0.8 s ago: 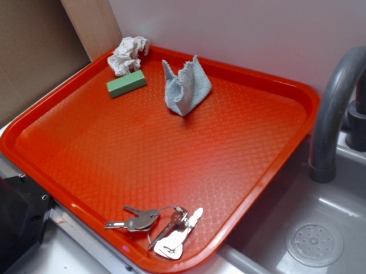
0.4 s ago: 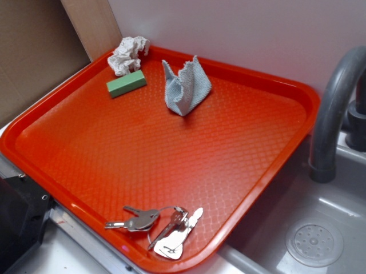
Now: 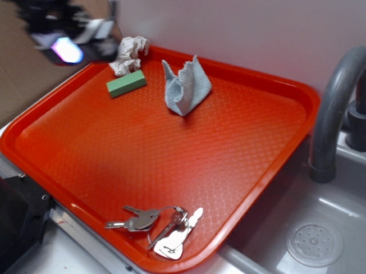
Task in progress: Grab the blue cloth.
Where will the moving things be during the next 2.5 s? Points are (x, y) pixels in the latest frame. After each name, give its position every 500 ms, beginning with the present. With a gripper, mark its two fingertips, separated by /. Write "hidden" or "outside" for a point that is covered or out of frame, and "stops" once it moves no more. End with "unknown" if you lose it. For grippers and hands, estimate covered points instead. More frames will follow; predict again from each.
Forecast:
blue cloth: (186, 87) (186, 87) (179, 85) (161, 79) (142, 73) (128, 68)
robot's right gripper: (81, 59)/(111, 56) (157, 81)/(188, 83) (161, 82)/(192, 83) (177, 92)/(202, 93) (178, 86)/(190, 87) (100, 41)/(107, 40)

